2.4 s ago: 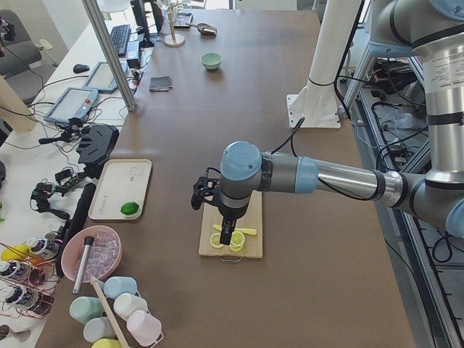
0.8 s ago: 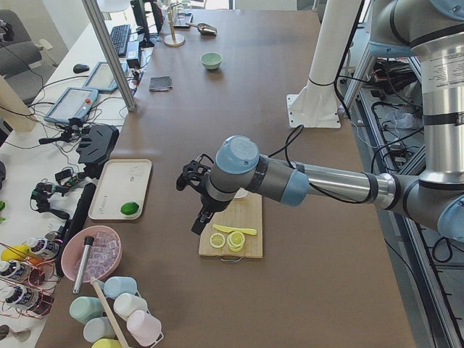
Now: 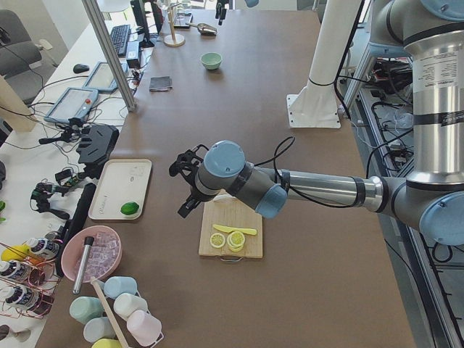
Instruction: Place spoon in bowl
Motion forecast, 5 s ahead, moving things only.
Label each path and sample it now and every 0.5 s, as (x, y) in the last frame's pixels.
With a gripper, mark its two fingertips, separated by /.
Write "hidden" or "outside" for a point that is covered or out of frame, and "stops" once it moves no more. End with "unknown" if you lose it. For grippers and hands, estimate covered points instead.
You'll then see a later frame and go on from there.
green bowl: (211, 61) (211, 61) (211, 63) (210, 68) (214, 86) (219, 98) (223, 102) (225, 105) stops
robot's left gripper: (185, 212)/(203, 192) (190, 207)/(205, 187) (191, 207)/(206, 187) (191, 206)/(207, 186) (192, 205)/(208, 186) (195, 199)/(209, 178) (200, 191)/(210, 170) (206, 187)/(208, 166) (215, 193)/(216, 175) (218, 202)/(218, 187) (221, 202)/(221, 187)
robot's right gripper: (220, 28)/(217, 21) (213, 51)/(214, 44) (212, 62)/(214, 56) (213, 67)/(214, 65) (215, 86)/(215, 86) (228, 102)/(228, 102) (219, 97)/(222, 93) (209, 59)/(211, 53) (214, 25)/(214, 19) (220, 14)/(220, 9) (220, 14)/(220, 8)

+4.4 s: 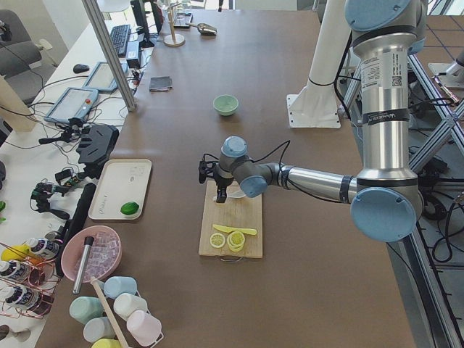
white spoon: (231, 195) (231, 195) (231, 195) (227, 178) (222, 156) (218, 134) (218, 115) (219, 104) (222, 107) stops
robot's left gripper: (218, 202)/(218, 186) (221, 202)/(221, 187) (223, 201)/(224, 189) (224, 201)/(224, 193) (224, 180)/(224, 177) (215, 137)/(214, 135) (214, 108)/(214, 106) (217, 105)/(216, 101) (222, 107)/(220, 93) (215, 119)/(218, 106) (198, 167)/(206, 148)
robot's right gripper: (220, 15)/(220, 9) (221, 14)/(220, 8) (221, 14)/(221, 8) (221, 14)/(221, 8) (220, 14)/(220, 8) (221, 14)/(221, 8) (221, 14)/(222, 8) (222, 14)/(222, 8) (222, 14)/(222, 8) (223, 14)/(224, 8) (231, 13)/(231, 7)

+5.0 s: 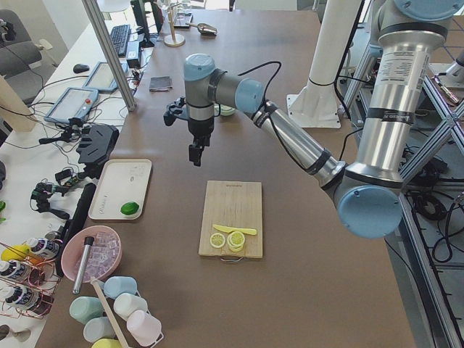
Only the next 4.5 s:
robot's left gripper: (198, 167)/(206, 148) (203, 221)/(212, 196) (222, 244)/(228, 217) (232, 252)/(237, 225) stops
robot's right gripper: (231, 13)/(231, 7) (233, 10)/(234, 3) (237, 1)/outside (240, 0)/outside stops

